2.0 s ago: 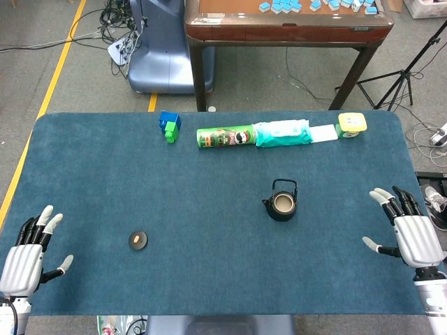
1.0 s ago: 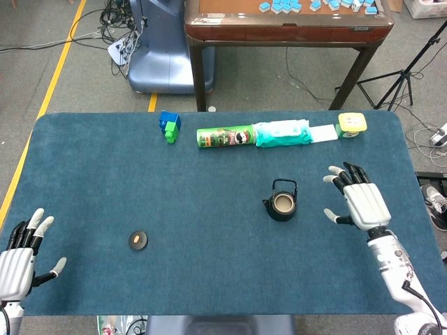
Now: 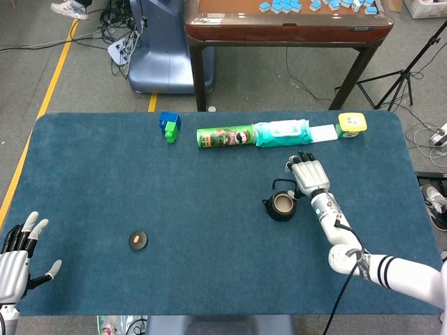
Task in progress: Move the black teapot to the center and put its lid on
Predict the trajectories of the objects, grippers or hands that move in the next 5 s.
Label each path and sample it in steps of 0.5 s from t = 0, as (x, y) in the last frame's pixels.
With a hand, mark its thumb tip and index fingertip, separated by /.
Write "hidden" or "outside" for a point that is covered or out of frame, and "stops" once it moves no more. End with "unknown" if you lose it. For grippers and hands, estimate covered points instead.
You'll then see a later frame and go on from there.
black teapot: (281, 204) (281, 204) (281, 210) (281, 207) (253, 207) (223, 203) (203, 203) (200, 205) stops
left robot hand: (60, 261)/(47, 221) (56, 262)/(42, 222) (55, 262)/(40, 221) (55, 262)/(40, 221) (52, 263)/(36, 222) (47, 268)/(30, 226) (40, 271)/(23, 230) (38, 273)/(20, 232) (38, 273)/(20, 232) (40, 266)/(24, 225) (64, 254)/(59, 212)
right robot hand: (289, 193)/(286, 170) (284, 193)/(282, 174) (283, 195)/(283, 186) (282, 200)/(281, 191) (254, 201)/(253, 191) (224, 198)/(221, 188) (203, 198)/(199, 188) (199, 199)/(195, 189) (199, 201)/(188, 168) (205, 202)/(195, 161) (240, 200)/(228, 154)

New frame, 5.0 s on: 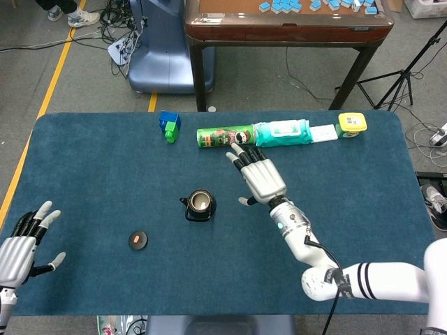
round black teapot lid: (138, 240) (138, 240) (138, 240) (138, 240) (138, 240) (138, 240) (138, 240) (138, 238) (136, 226) (152, 207) (178, 201)
left robot hand: (64, 254)/(59, 212) (91, 254)/(99, 221) (113, 255)/(126, 221) (126, 256)/(139, 224) (135, 254)/(145, 227) (136, 252)/(146, 228) (135, 252)/(144, 230) (135, 249)/(142, 228) (134, 238)/(142, 216) (150, 219)/(158, 196) (176, 213)/(184, 191)
right robot hand: (240, 200)/(228, 154) (293, 193)/(288, 144) (328, 206)/(329, 157) (344, 211)/(348, 162) (352, 213)/(360, 163) (355, 213)/(365, 163) (358, 214)/(368, 164) (360, 213)/(371, 164) (362, 213)/(374, 163) (361, 218)/(372, 167) (365, 217)/(376, 167)

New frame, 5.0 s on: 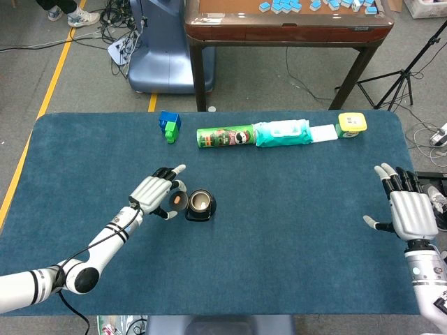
round black teapot lid: (178, 201) (194, 201) (198, 199) stops
left robot hand: (176, 213)/(184, 191) (191, 212)/(200, 191) (195, 210)/(204, 190) (194, 208)/(204, 185) (196, 207)/(205, 181) (199, 204)/(201, 184) (203, 206)/(197, 190) (200, 203)/(195, 184) (158, 198)/(153, 169) (103, 218)/(91, 185) (82, 241)/(66, 205)
right robot hand: (365, 217)/(376, 167) (368, 217)/(380, 167) (371, 218)/(383, 168) (373, 217)/(386, 168) (373, 216)/(388, 167) (373, 216)/(387, 167) (372, 216)/(387, 167) (372, 217)/(387, 166) (368, 223)/(377, 172) (365, 231)/(369, 182) (365, 235)/(369, 185)

